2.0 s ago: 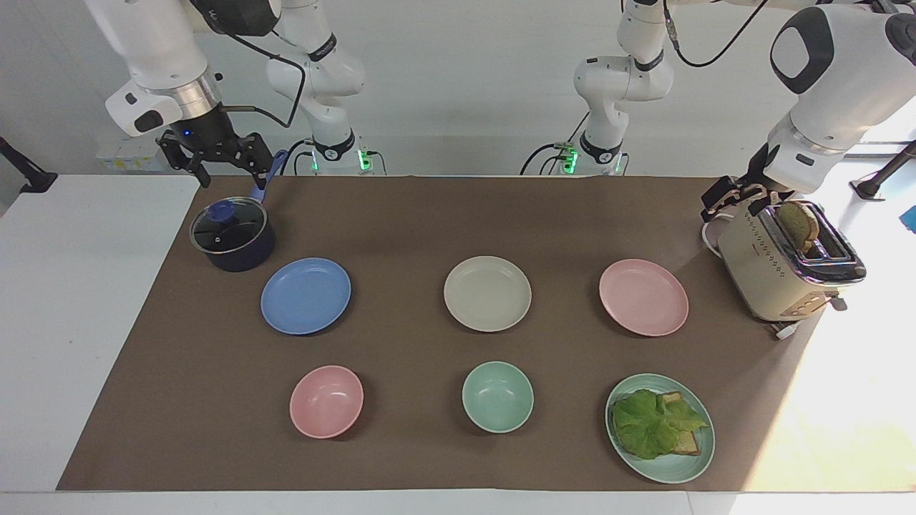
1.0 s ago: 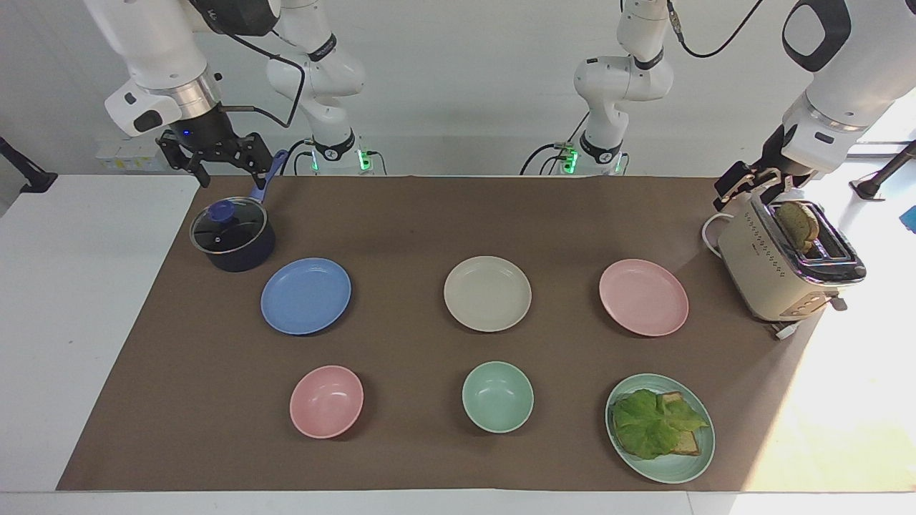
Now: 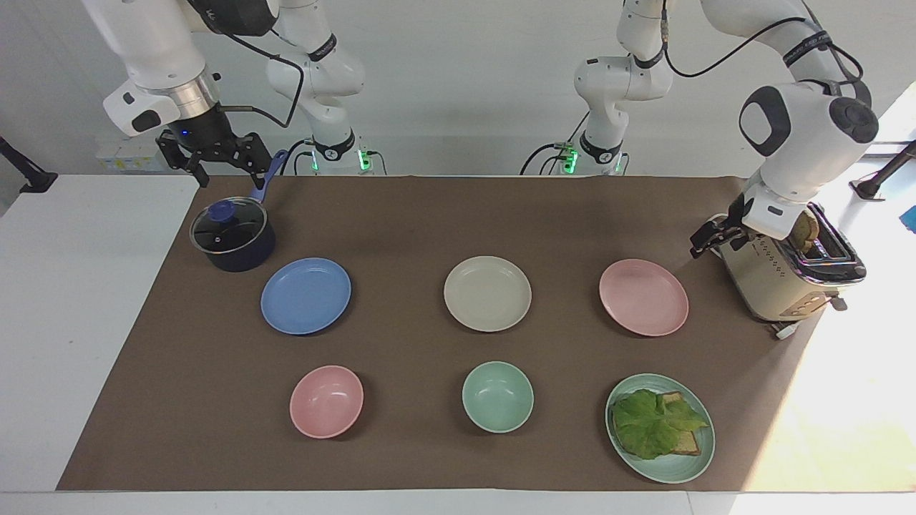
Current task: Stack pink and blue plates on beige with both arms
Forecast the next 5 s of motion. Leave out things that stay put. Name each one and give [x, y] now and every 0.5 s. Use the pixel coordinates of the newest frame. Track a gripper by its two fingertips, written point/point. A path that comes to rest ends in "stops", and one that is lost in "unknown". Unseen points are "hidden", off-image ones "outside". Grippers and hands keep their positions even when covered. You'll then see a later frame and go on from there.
pink plate: [643, 298] [643, 298] [643, 298] [640, 288] [641, 282] [616, 275] [553, 273] [501, 280] [488, 292] stops
robot's left gripper: [681, 273]/[715, 265] [662, 284]/[695, 278] [662, 284]/[687, 279] [675, 280]/[678, 279] [684, 266]/[686, 266] [665, 260]/[667, 259] [563, 255]/[565, 254] [530, 272]/[538, 271] [545, 282]/[580, 274] [677, 256]/[716, 250] [705, 206]/[751, 202]
robot's right gripper: [207, 183]/[259, 185] [207, 183]/[259, 185] [207, 183]/[259, 185] [207, 183]/[259, 185] [207, 183]/[259, 185] [207, 183]/[259, 185] [207, 183]/[259, 185] [209, 182]/[260, 184] [208, 182]/[260, 184] [205, 207]/[256, 207] [221, 265]/[265, 262]

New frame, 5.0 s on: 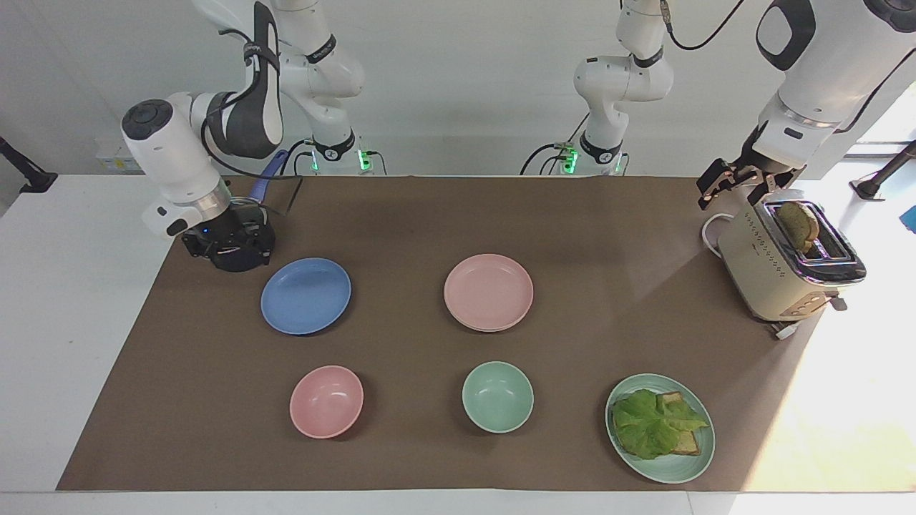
blue plate: [306, 296] [306, 296] [308, 297] [335, 295] [394, 289] [456, 292] [485, 290] stops
robot's right gripper: [221, 267]/[264, 264] [241, 293]/[272, 290] [261, 299]/[271, 298] [270, 294]/[271, 294] [345, 286]/[346, 285] [419, 291]/[421, 291] [439, 287]/[440, 287] [445, 284]/[447, 284] [430, 283]/[459, 282] [357, 281]/[398, 282] [239, 239]/[285, 244]

